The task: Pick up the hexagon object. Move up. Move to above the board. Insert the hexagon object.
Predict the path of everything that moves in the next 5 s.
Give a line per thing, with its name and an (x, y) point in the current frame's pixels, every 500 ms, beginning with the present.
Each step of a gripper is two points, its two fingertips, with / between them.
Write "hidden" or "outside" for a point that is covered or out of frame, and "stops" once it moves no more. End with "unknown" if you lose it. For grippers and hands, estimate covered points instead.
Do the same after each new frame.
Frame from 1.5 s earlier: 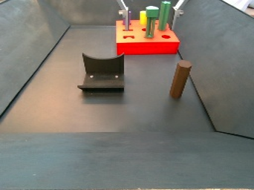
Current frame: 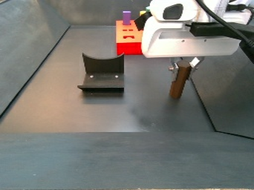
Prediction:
brown hexagonal peg: (181, 79) (181, 76) (180, 73) (185, 66) (194, 55) (208, 39) (216, 17) (215, 4) hidden hidden hidden
gripper: (170, 79)/(190, 78) (175, 77)/(189, 76) (173, 74)/(187, 73) (175, 64)/(190, 64) (183, 55)/(199, 54) (198, 40)/(215, 39) (210, 13)/(230, 13) outside outside outside outside

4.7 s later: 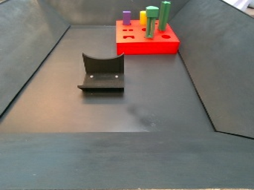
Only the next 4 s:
brown hexagonal peg: hidden hidden hidden hidden (177, 7) (174, 14) (171, 21) (170, 23) (166, 28)
gripper: outside outside outside outside (171, 4)/(182, 5) (166, 14)/(177, 14) (165, 19)/(176, 19) (164, 21)/(174, 21) (160, 27)/(170, 27)

